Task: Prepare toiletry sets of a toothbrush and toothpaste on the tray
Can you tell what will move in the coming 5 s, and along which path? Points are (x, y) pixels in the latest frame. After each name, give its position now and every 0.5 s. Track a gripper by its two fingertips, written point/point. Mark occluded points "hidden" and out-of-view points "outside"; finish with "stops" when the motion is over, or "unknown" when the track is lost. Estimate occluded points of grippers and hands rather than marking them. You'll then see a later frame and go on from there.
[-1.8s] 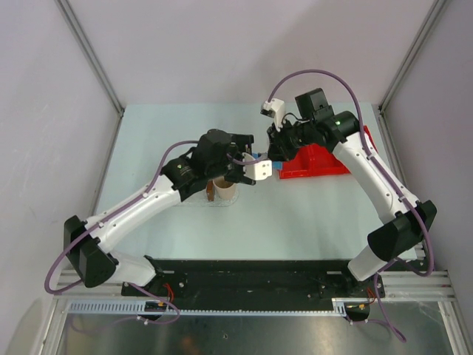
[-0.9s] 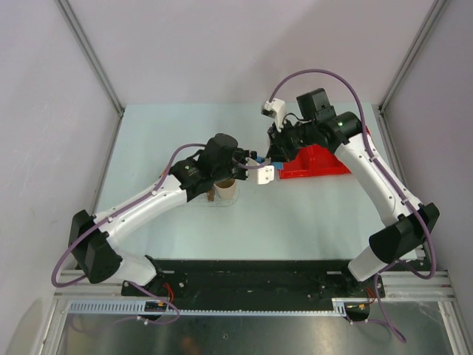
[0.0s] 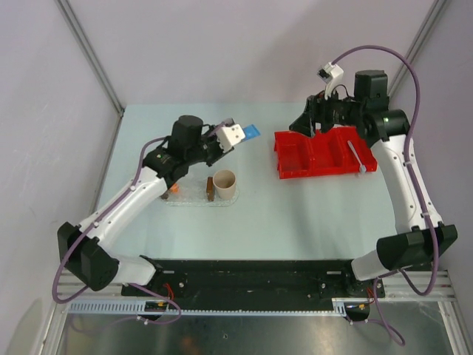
blue toothpaste tube: (242, 136) (242, 122) (244, 111) (244, 110) (245, 110) (245, 111) (247, 116) (251, 126) (250, 142) (245, 159) (244, 164)
robot's left gripper: (224, 142)/(228, 149) (236, 132)/(241, 138) (245, 130)/(249, 135) (248, 131)/(252, 136) (249, 132)/(253, 136) (248, 131)/(252, 136) (240, 124)/(250, 137) (232, 125)/(245, 142) (231, 127)/(240, 149) (236, 134)/(241, 157) (240, 141)/(242, 161)
robot's right gripper: (290, 127)/(302, 118) (270, 128)/(281, 113) (249, 131)/(257, 115) (239, 126)/(247, 114) (237, 121)/(241, 114) (236, 121)/(238, 118) (240, 124)/(242, 121) (244, 129)/(247, 125) (246, 146)/(247, 141) (242, 168)/(242, 164) (240, 170)/(241, 165)

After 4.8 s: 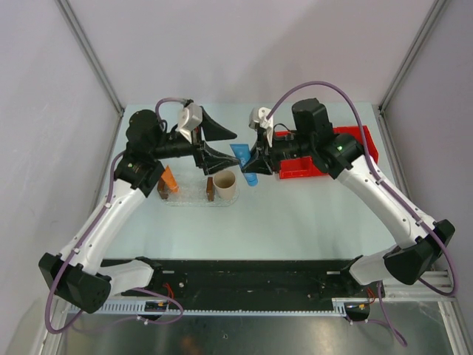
blue toothpaste tube: (245, 163) (243, 164) (244, 164) (243, 164) (231, 161) (203, 160) (186, 162) (181, 165) (180, 166) stops
robot's left gripper: (237, 137)/(241, 160) (242, 147)/(243, 159) (243, 155)/(243, 155) (243, 155)/(243, 155) (229, 149)/(229, 149) (198, 144)/(198, 144) (184, 157)/(184, 157) (178, 160)/(178, 160) (178, 160)/(178, 160) (177, 162)/(177, 162) (177, 164)/(177, 164)
robot's right gripper: (241, 169)/(242, 164) (240, 170)/(241, 165) (241, 170)/(241, 165) (240, 171)/(242, 160) (245, 169)/(253, 145) (263, 161)/(275, 140) stops

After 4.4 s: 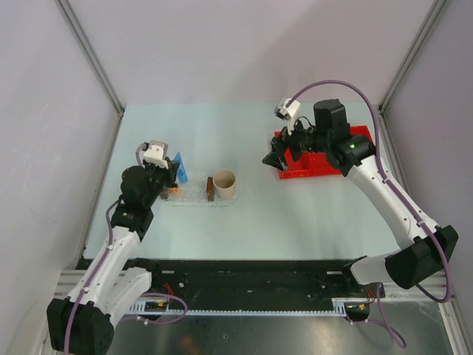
blue toothpaste tube: (180, 168) (181, 169) (181, 170) (182, 172) (182, 172) (182, 172) (182, 174) (182, 177) (182, 178) stops
robot's left gripper: (177, 161)/(177, 161) (177, 164)/(177, 164) (179, 164)/(179, 164) (179, 165)/(179, 165) (179, 165)/(179, 165) (179, 165)/(179, 165) (180, 167)/(180, 167) (180, 170)/(180, 170) (180, 171)/(180, 171) stops

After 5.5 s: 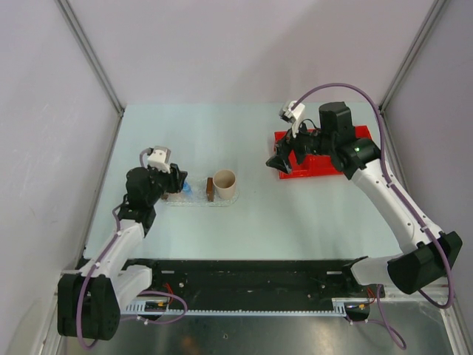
robot's left gripper: (175, 169)/(186, 172) (177, 168)/(188, 171) (177, 167)/(189, 171) (174, 163)/(189, 169) (172, 158)/(188, 164) (175, 163)/(190, 168) (177, 162)/(191, 168) (174, 148)/(191, 156) (174, 145)/(193, 155) (177, 147)/(195, 157) (177, 147)/(195, 158)
robot's right gripper: (267, 162)/(279, 143) (268, 163)/(279, 144) (268, 164)/(280, 145) (268, 164)/(280, 145) (269, 162)/(281, 143) (269, 162)/(282, 143) (276, 156)/(291, 139) (313, 139)/(333, 131) (344, 143)/(363, 140) (354, 151)/(369, 150) (353, 158)/(365, 157)

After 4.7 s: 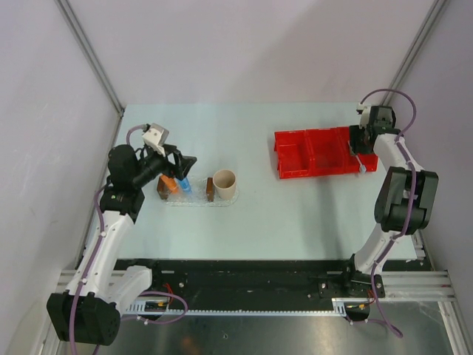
pale blue toothbrush: (357, 158) (357, 158) (357, 158) (357, 157) (357, 155) (363, 147) (339, 138) (290, 156) (273, 169) (271, 173) (270, 173)
robot's left gripper: (177, 147)/(195, 157) (177, 147)/(195, 158) (177, 148)/(195, 158) (177, 148)/(195, 158) (177, 148)/(195, 158) (178, 147)/(196, 158) (190, 135)/(208, 153) (223, 144)/(232, 170) (240, 149)/(243, 174) (245, 155)/(245, 174) (246, 165)/(246, 166)
robot's right gripper: (354, 153)/(369, 152) (352, 160)/(364, 159) (355, 158)/(362, 157) (355, 160)/(359, 160) (357, 158)/(358, 158) (363, 151)/(364, 151) (333, 140)/(334, 140) (288, 157)/(288, 156) (274, 171)/(274, 171) (270, 176)/(270, 175) (269, 175)/(270, 174)

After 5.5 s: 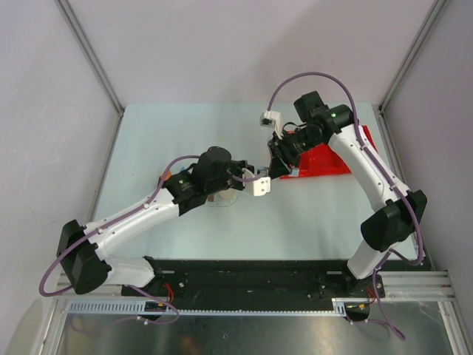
pale blue toothbrush: (271, 172) (269, 172) (250, 120) (250, 103) (252, 101) (252, 103) (253, 104) (254, 107) (258, 114) (249, 137) (248, 140)
robot's left gripper: (247, 165)/(247, 165) (243, 170)/(243, 170) (235, 139)/(235, 139) (248, 132)/(248, 132) (255, 135)/(255, 135) (255, 136)/(255, 136) (256, 136)/(256, 136) (253, 133)/(258, 146) (232, 123)/(243, 143) (237, 118)/(246, 140) (243, 125)/(250, 144)
robot's right gripper: (268, 178)/(270, 172) (282, 140)/(289, 132) (305, 115)/(314, 105) (267, 125)/(272, 108) (250, 124)/(254, 110) (245, 125)/(247, 113) (240, 124)/(241, 121) (242, 123)/(242, 123) (253, 128)/(253, 128) (248, 153)/(248, 153) (247, 154)/(247, 154)

